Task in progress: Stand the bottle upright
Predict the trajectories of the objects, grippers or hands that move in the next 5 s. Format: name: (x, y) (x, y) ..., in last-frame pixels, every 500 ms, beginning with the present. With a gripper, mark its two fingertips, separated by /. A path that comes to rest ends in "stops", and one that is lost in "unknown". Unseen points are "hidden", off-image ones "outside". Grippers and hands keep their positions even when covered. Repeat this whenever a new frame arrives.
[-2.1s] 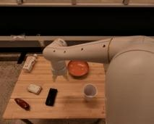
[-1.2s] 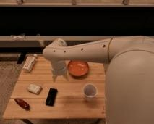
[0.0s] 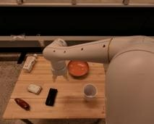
robot's right gripper: (54, 82)/(69, 80) (51, 79)/(66, 78) (37, 72)/(52, 70) (24, 66)/(39, 64) (21, 64)/(34, 61) (23, 64)/(36, 62) (22, 68)/(35, 66) (20, 67)/(33, 65) (19, 67)/(32, 65) (19, 67)/(31, 66) (21, 68)/(32, 67)

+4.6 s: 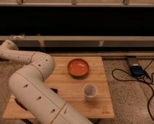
white plastic bottle: hidden hidden (30, 64) hidden hidden (42, 73) (44, 75) (49, 77) (57, 78) (60, 78) (60, 78)
robot's right gripper: (19, 68)/(31, 66) (21, 69)/(32, 67) (24, 69)/(32, 68) (30, 70)/(31, 70) (36, 73)/(37, 73) (42, 78)/(43, 77) (43, 81)/(49, 80) (43, 83)/(58, 80) (54, 84)/(69, 79) (60, 85)/(74, 78) (53, 84)/(67, 75)

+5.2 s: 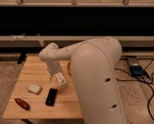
white plastic bottle: (60, 78) hidden hidden hidden hidden hidden (60, 78) (60, 77) hidden (52, 76) (49, 74)
robot's right gripper: (49, 82)/(63, 74) (47, 76)/(60, 68) (45, 75)/(58, 67) (45, 77)/(57, 68) (48, 74)/(60, 67) (49, 74)/(60, 67) (52, 74)/(59, 69) (55, 71)/(56, 70) (52, 69)/(53, 68) (47, 65)/(47, 65) (43, 64)/(44, 63)

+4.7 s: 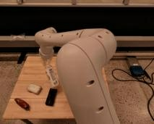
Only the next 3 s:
white plastic bottle: (52, 76) (46, 73) (41, 69) (39, 65) (37, 64) stops
robot's right gripper: (45, 65)/(46, 64) (41, 63)/(42, 62) (35, 59)/(36, 58) (32, 56)/(33, 55) (32, 53)/(32, 52) stops

